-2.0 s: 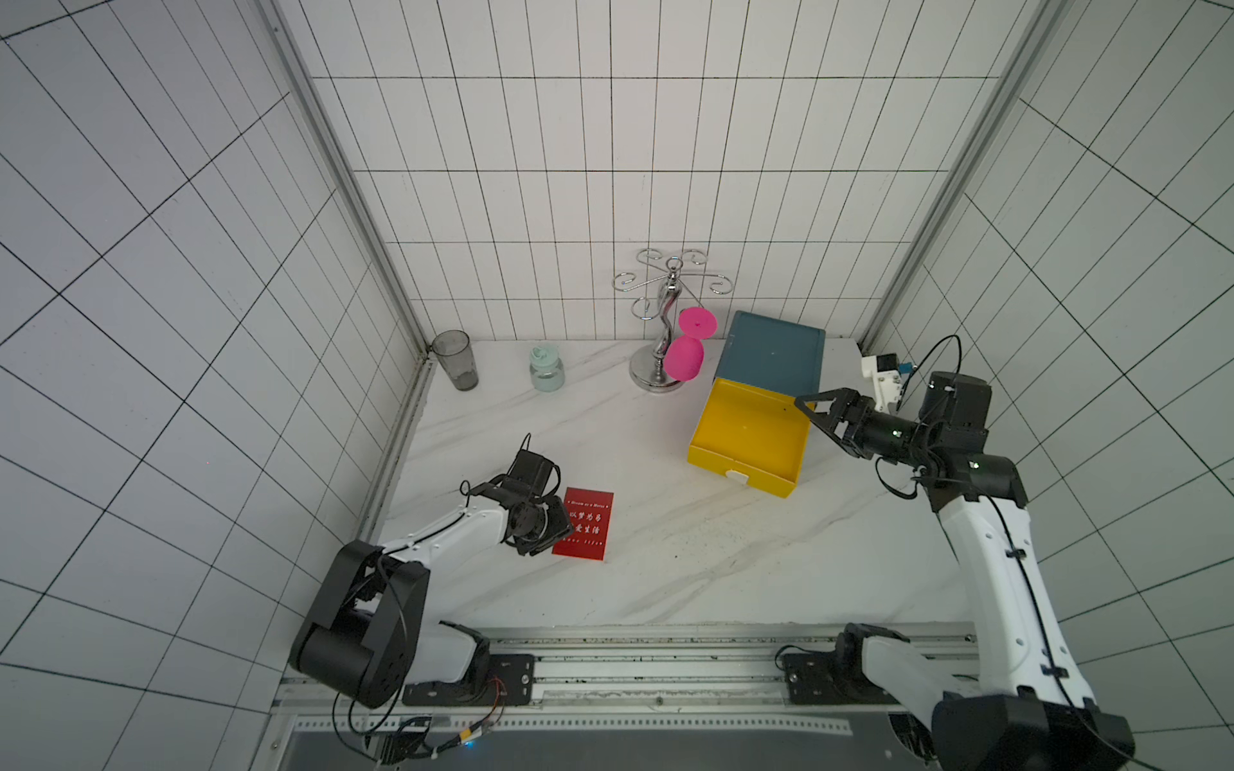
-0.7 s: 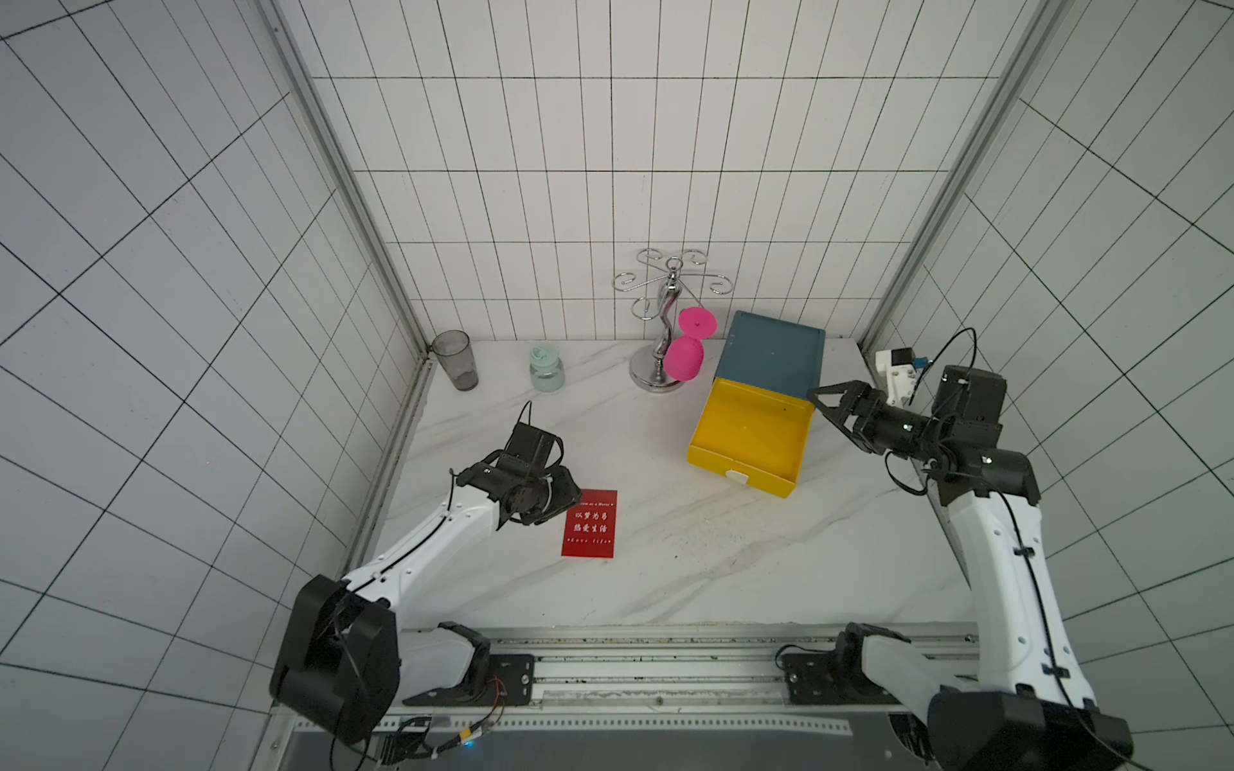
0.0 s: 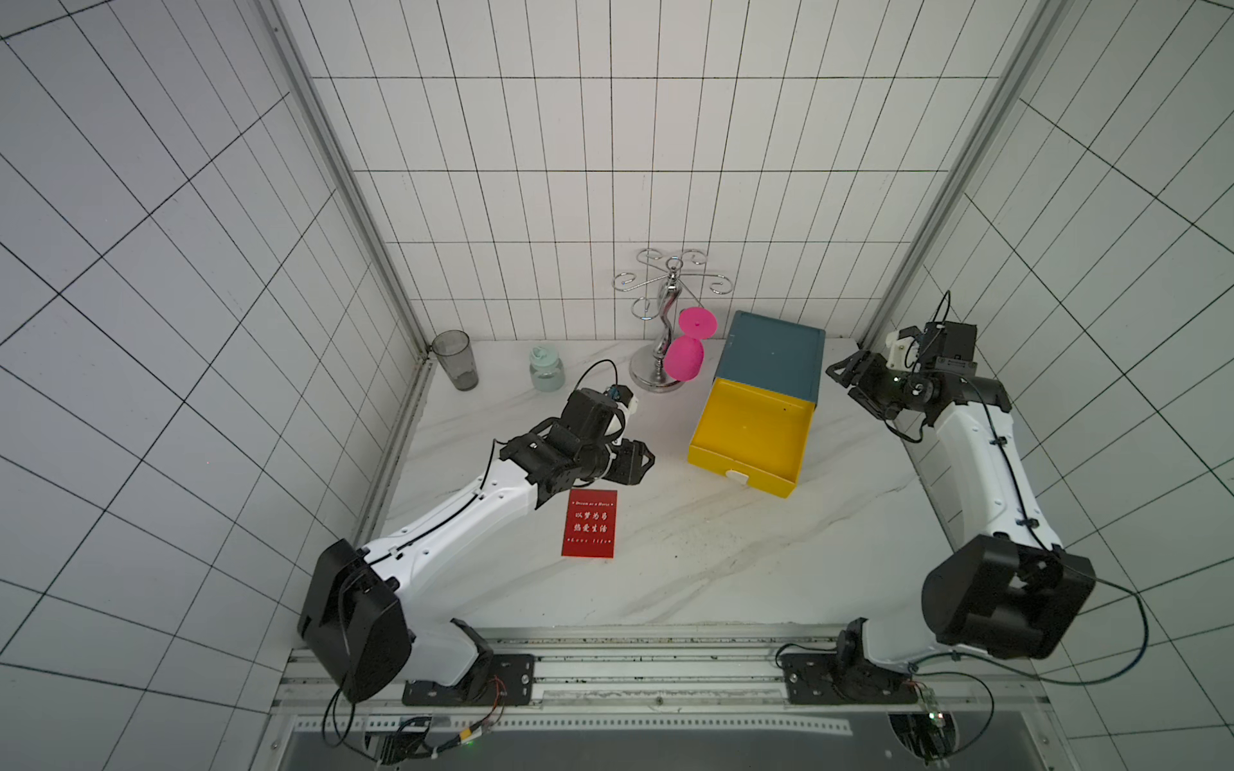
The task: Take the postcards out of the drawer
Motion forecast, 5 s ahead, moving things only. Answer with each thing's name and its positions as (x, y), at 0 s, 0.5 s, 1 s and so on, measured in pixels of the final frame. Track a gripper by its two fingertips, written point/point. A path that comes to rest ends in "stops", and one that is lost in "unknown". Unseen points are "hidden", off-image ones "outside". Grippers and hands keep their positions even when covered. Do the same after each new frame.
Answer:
yellow drawer with white handle: (750, 438) (750, 438) (753, 431) (756, 424) (761, 405) (765, 385) stops
robot's left gripper: (629, 455)/(652, 460) (653, 450)/(676, 459) (672, 444)/(695, 455) (680, 434)/(705, 444) (687, 413)/(716, 421) (692, 395)/(724, 403) (694, 388)/(727, 395) (680, 409)/(715, 411) (718, 447)/(733, 428) (736, 438)/(747, 417) (736, 436)/(747, 415)
robot's right gripper: (830, 369)/(851, 391) (812, 368)/(832, 387) (803, 370)/(823, 386) stops

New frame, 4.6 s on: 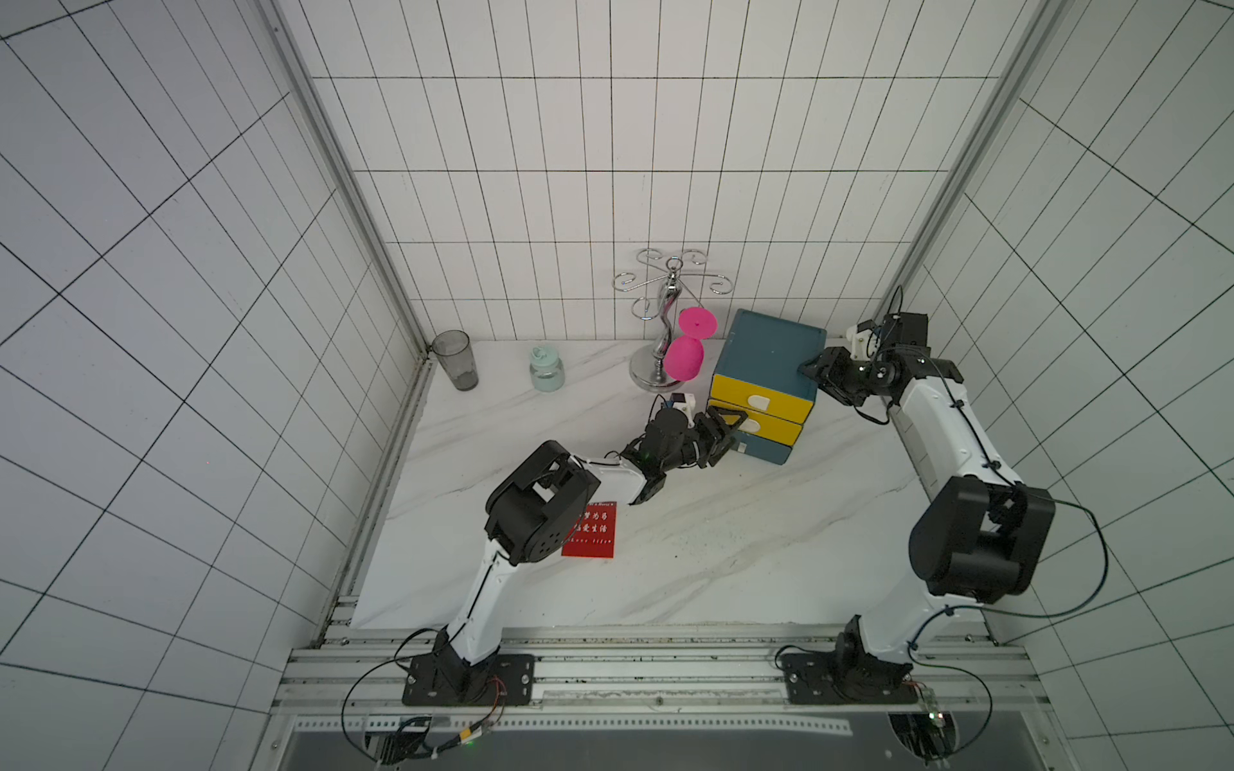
yellow drawer with white handle: (762, 401) (762, 401) (762, 401) (762, 401) (757, 409) (753, 419) stops
robot's left gripper: (736, 437)/(747, 416) (737, 436)/(748, 416) (743, 435)/(752, 420) (746, 428)/(752, 418) (743, 433)/(748, 424) (735, 456)/(740, 445) (732, 466)/(739, 450) (735, 455)/(743, 436) (738, 450)/(744, 436) (739, 449)/(742, 439) (733, 457)/(737, 448)

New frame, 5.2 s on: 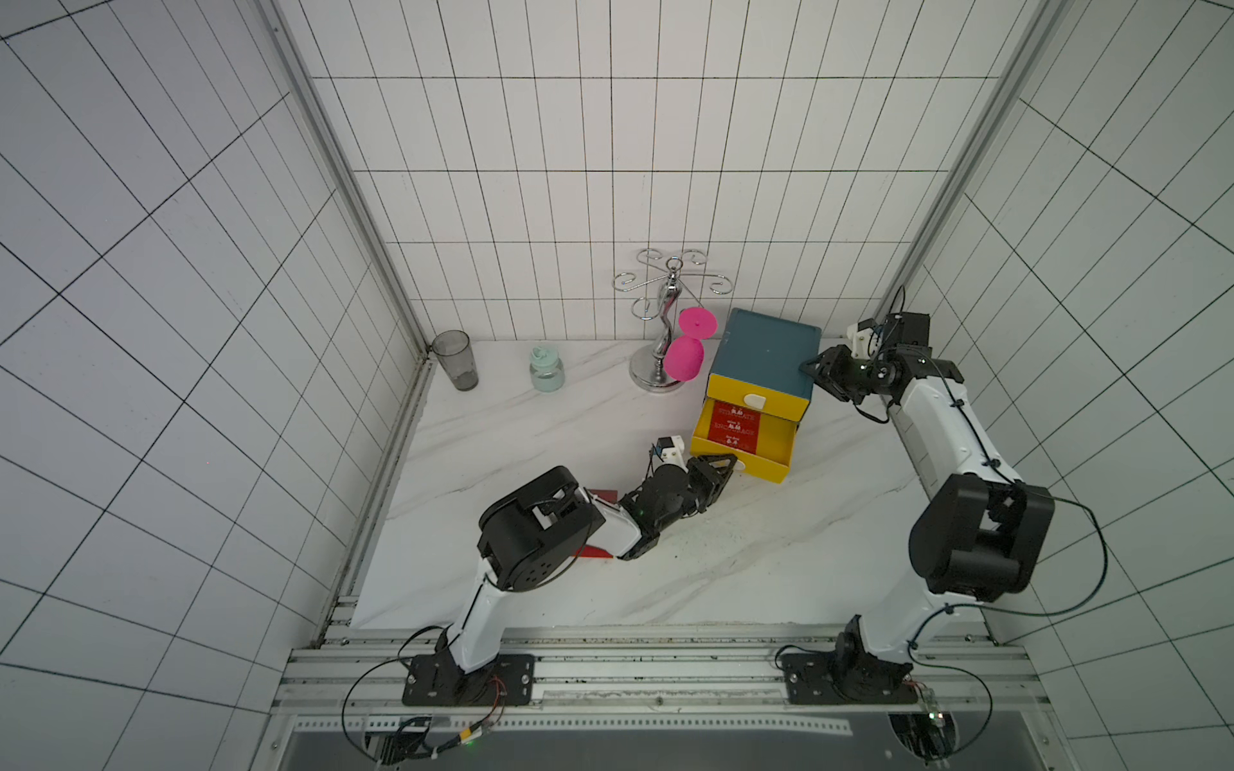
robot's left gripper: (731, 467)/(735, 458) (722, 481)/(726, 472) (717, 484)/(722, 472) (701, 490)/(707, 474) (646, 473)/(657, 458) (636, 418)/(657, 410) (656, 428)/(677, 425) (669, 418)/(690, 416) stops
robot's right gripper: (801, 368)/(813, 379) (800, 366)/(811, 378) (799, 366)/(811, 377) (800, 363)/(812, 375) (811, 343)/(826, 356) (751, 417)/(778, 427) (732, 427)/(768, 440) (727, 420)/(764, 436) (729, 422)/(766, 438) (728, 423)/(764, 438) (722, 438)/(756, 453)

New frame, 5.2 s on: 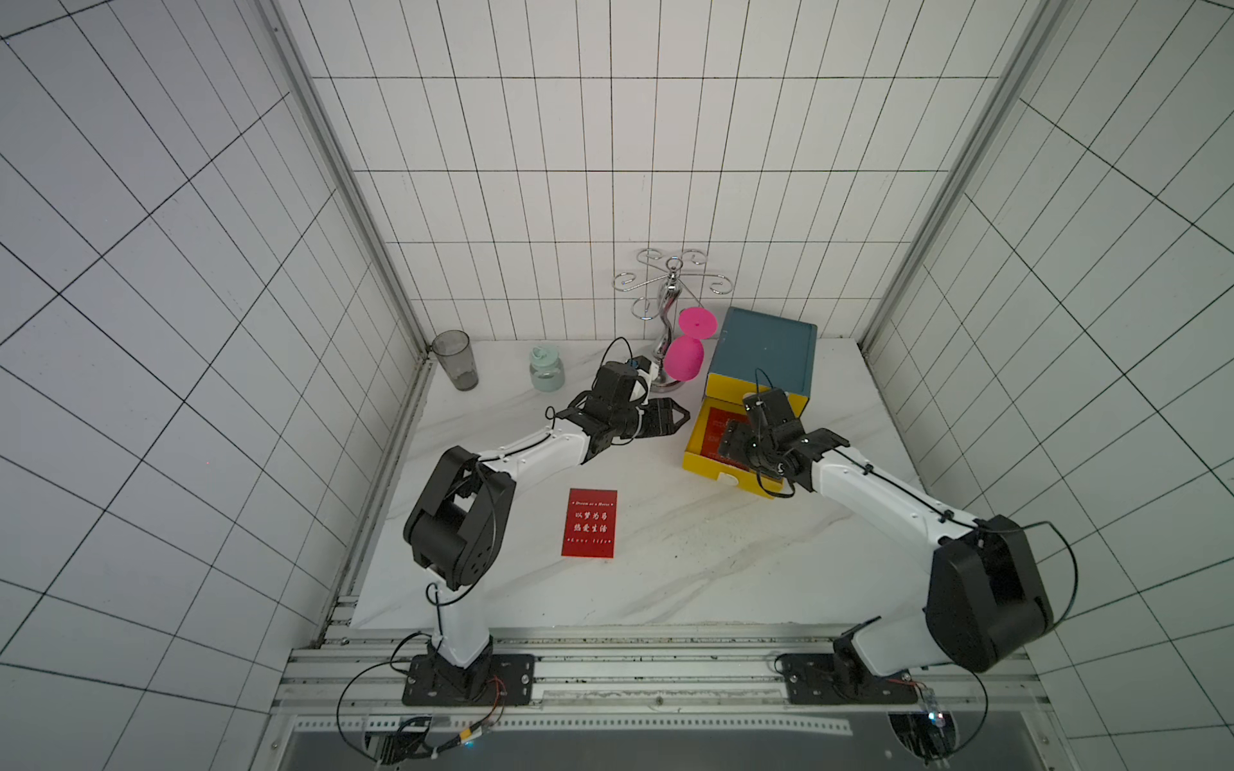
robot's left gripper: (667, 419)/(688, 416) (670, 423)/(690, 420) (674, 424)/(693, 420) (678, 427)/(698, 423) (680, 430)/(700, 427) (681, 431)/(700, 427) (681, 431)/(700, 427) (681, 431)/(700, 427) (681, 430)/(701, 426) (675, 424)/(696, 418) (658, 396)/(679, 389)
robot's right gripper: (723, 439)/(758, 455) (725, 437)/(759, 455) (723, 432)/(754, 450) (717, 427)/(745, 446) (717, 426)/(741, 443) (720, 423)/(741, 440) (723, 419)/(741, 434) (726, 415)/(740, 429) (732, 421)/(737, 426) (740, 431)/(741, 432) (761, 418)/(762, 419)

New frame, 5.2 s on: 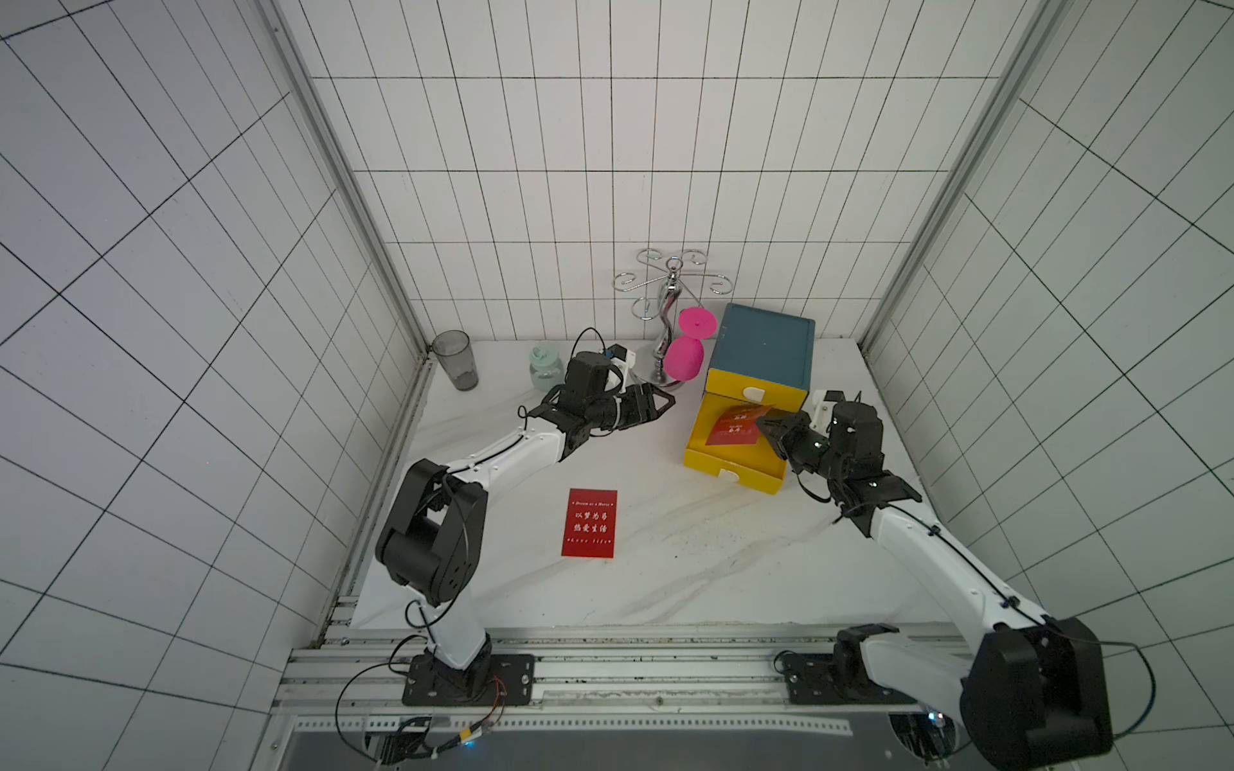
red postcard with three text sections: (735, 426) (721, 445) (708, 452) (689, 463) (668, 476) (646, 489) (644, 511) (646, 530) stops
robot's left gripper: (653, 408)/(674, 401) (653, 438)/(670, 430) (670, 437)/(677, 428) (676, 433)/(678, 429) (674, 437)/(674, 437) (634, 445)/(634, 445) (636, 499)/(636, 499) (636, 502)/(637, 501) (631, 503)/(636, 501) stops
robot's right gripper: (758, 419)/(759, 420) (745, 447)/(746, 448) (732, 454)/(732, 455) (721, 458)/(722, 458) (717, 464)/(718, 467) (732, 446)/(749, 461) (735, 447)/(753, 463) (735, 453)/(751, 471) stops

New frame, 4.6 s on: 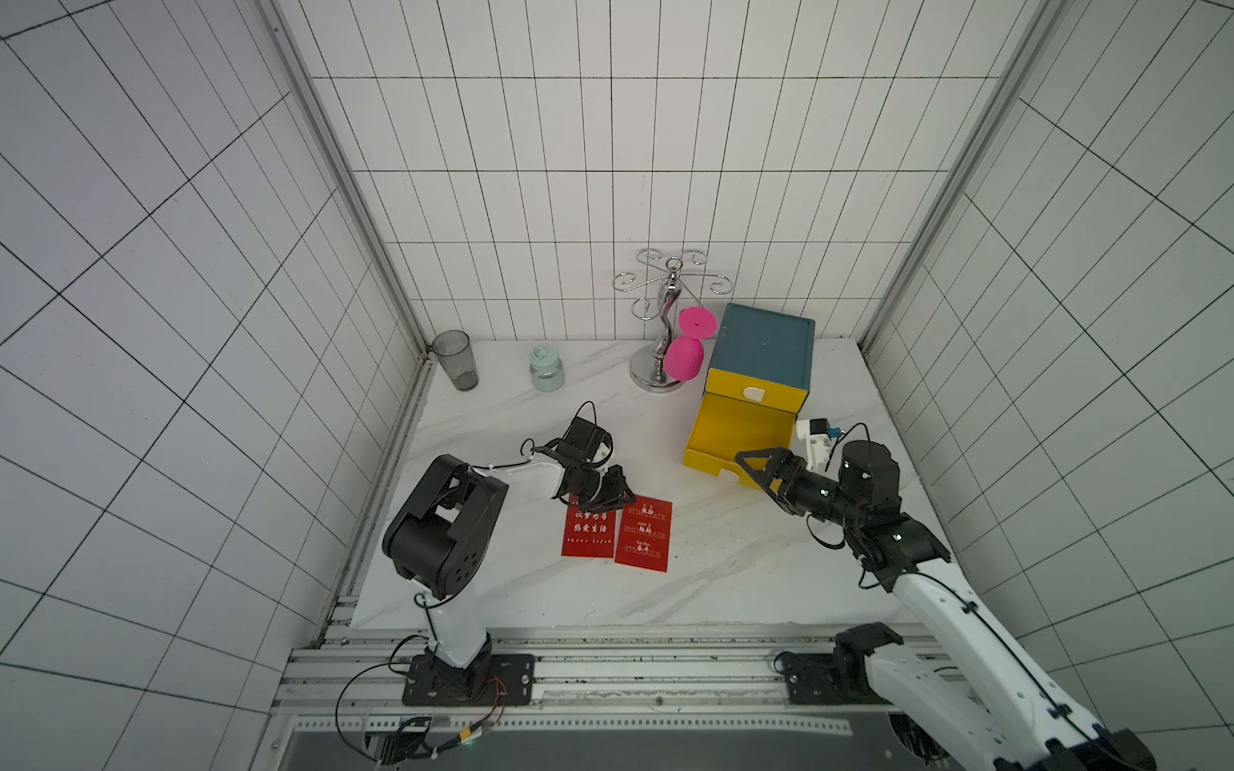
robot's left gripper: (628, 504)/(635, 502) (624, 503)/(633, 500) (634, 505)/(645, 503) (667, 526)/(679, 526) (676, 526)/(688, 525) (678, 523)/(689, 522) (672, 514)/(684, 513) (670, 504)/(684, 502) (604, 476)/(617, 472) (603, 486)/(616, 482) (602, 489)/(615, 485)
robot's right gripper: (737, 455)/(752, 474) (734, 457)/(750, 475) (735, 459)/(752, 478) (737, 460)/(753, 478) (739, 461)/(756, 479) (739, 461)/(756, 480) (740, 461)/(757, 480) (740, 463)/(758, 481) (743, 479)/(766, 496) stops

